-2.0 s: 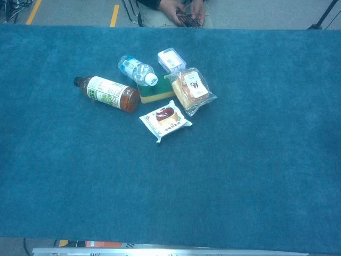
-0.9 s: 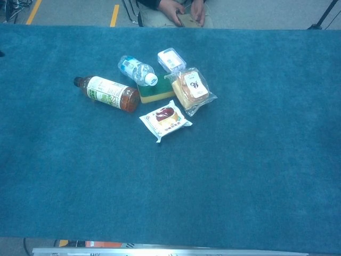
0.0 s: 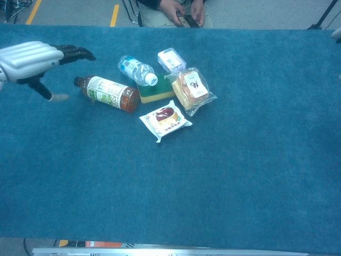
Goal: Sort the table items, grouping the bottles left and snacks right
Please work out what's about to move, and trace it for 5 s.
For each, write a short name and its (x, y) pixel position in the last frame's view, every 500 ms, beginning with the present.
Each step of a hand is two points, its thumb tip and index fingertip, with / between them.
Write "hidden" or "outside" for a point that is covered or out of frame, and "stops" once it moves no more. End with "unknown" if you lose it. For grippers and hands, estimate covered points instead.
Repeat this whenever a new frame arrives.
brown tea bottle: (108, 94) (108, 94) (108, 94) (108, 94) (106, 94) (94, 91) (68, 99) (59, 120) (59, 124) stops
left robot hand: (68, 97)/(95, 59) (84, 99)/(111, 66) (88, 105)/(112, 74) (95, 106)/(116, 80) (97, 105)/(113, 83) (88, 102)/(100, 80) (61, 110)/(76, 87) (51, 129)/(67, 105) (45, 124)/(68, 90) (38, 112)/(59, 71) (13, 95)/(29, 43)
right robot hand: (340, 77)/(332, 36) (340, 82)/(332, 42) outside outside outside outside outside outside outside (326, 90)/(314, 45) (289, 101)/(265, 46)

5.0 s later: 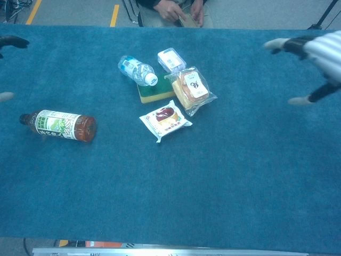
bread in clear bag: (191, 90) (191, 90) (191, 90) (191, 93) (196, 101) (214, 135) (229, 164) (227, 173) stops
right robot hand: (289, 101)/(265, 46) (237, 98)/(207, 52) (209, 103)/(180, 65) (205, 106)/(181, 74) (208, 111)/(183, 79) (234, 145)/(196, 114) (249, 171)/(210, 144) (240, 157)/(192, 118) (202, 136)/(164, 97) (183, 133)/(151, 101) (180, 132)/(157, 109)

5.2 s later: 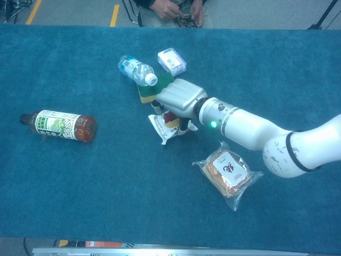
white snack packet: (172, 123) (183, 113) (208, 135) (215, 148) (209, 141) stops
right robot hand: (178, 132)/(159, 113) (193, 123)/(171, 100) (224, 146)/(194, 123) (236, 159)/(197, 129) (235, 146)/(189, 101) (240, 123)/(201, 72) (250, 116)/(215, 62) (253, 112)/(221, 57) (243, 106)/(212, 50) (210, 101)/(182, 50) (165, 98)/(140, 54)

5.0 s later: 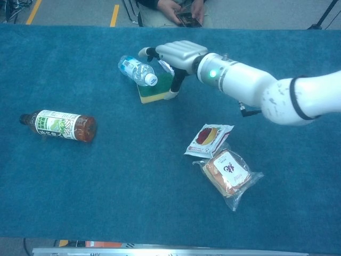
clear water bottle: (137, 71) (127, 77) (121, 81) stops
green and yellow sponge: (157, 88) (157, 88) (157, 88) (157, 88) (157, 88) (157, 88) (158, 88) (159, 88) (165, 86) (197, 75) (231, 68)
right robot hand: (165, 98)/(140, 54) (152, 104)/(127, 62) (166, 100)/(138, 55) (216, 98)/(186, 48) (243, 102)/(212, 52) (211, 102)/(184, 59) (180, 100)/(157, 65) (167, 99)/(149, 71) (173, 96)/(157, 72) (205, 86)/(189, 59) (239, 80)/(225, 52)

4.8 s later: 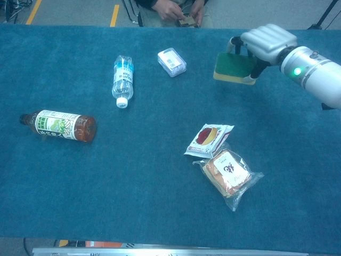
green and yellow sponge: (235, 68) (225, 68) (219, 74) stops
left robot hand: outside outside outside outside (23, 103)/(53, 60) (64, 100)/(95, 63) (84, 94)/(111, 58) (111, 85)/(124, 51) (134, 67)/(134, 50) (139, 59)/(135, 43) (142, 67)/(136, 52)
right robot hand: (243, 81)/(229, 52) (232, 79)/(220, 53) (216, 79)/(200, 42) (230, 77)/(211, 30) (280, 94)/(254, 30) (295, 109)/(271, 40) (291, 112)/(267, 43) (285, 117)/(261, 49) (280, 122)/(255, 57) (281, 123)/(257, 58) (282, 124)/(259, 59)

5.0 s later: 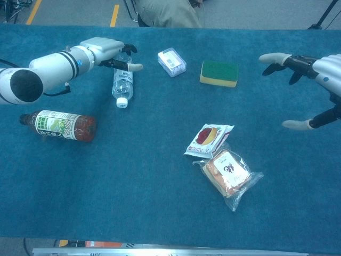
clear water bottle: (123, 81) (124, 87) (122, 97) (116, 102) (112, 104) (111, 104) (111, 104) (112, 104) (116, 102) (111, 102) (103, 102)
left robot hand: (142, 67)/(136, 52) (140, 73)/(135, 59) (128, 86)/(126, 70) (113, 88)/(115, 68) (114, 101)/(122, 74) (111, 115)/(134, 82) (105, 119)/(137, 88) (110, 121)/(139, 94) (113, 116)/(135, 95) (100, 110)/(114, 93) (91, 109)/(102, 91)
right robot hand: (282, 124)/(259, 59) (285, 125)/(262, 59) (284, 126)/(260, 60) (284, 128)/(261, 61) (285, 130)/(262, 62) (286, 130)/(264, 62) (286, 129)/(264, 61) (287, 128)/(266, 60) (287, 127)/(267, 59) (288, 127)/(267, 57) (287, 126)/(267, 56)

